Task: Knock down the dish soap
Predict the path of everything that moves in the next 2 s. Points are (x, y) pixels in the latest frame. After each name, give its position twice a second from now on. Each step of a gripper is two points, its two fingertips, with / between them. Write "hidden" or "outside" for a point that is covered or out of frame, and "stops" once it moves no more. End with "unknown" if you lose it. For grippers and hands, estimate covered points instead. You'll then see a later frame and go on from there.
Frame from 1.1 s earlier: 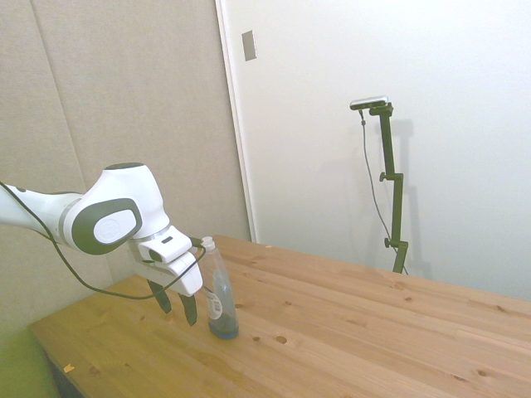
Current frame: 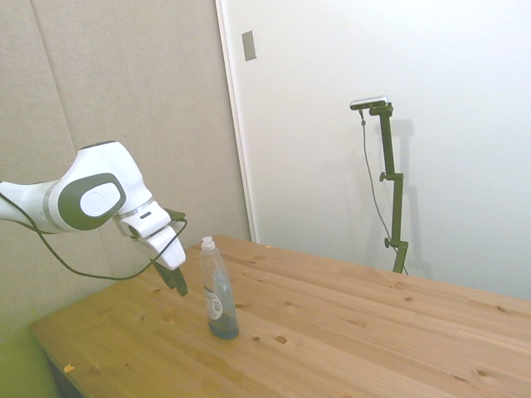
clear dish soap bottle with blue liquid: (219, 294) (219, 294) (233, 293) (258, 293) (267, 294)
robot gripper: (184, 295)/(173, 289) (198, 292)/(196, 290) (223, 276)/(220, 275) (255, 258)/(252, 256) (275, 250)/(272, 249)

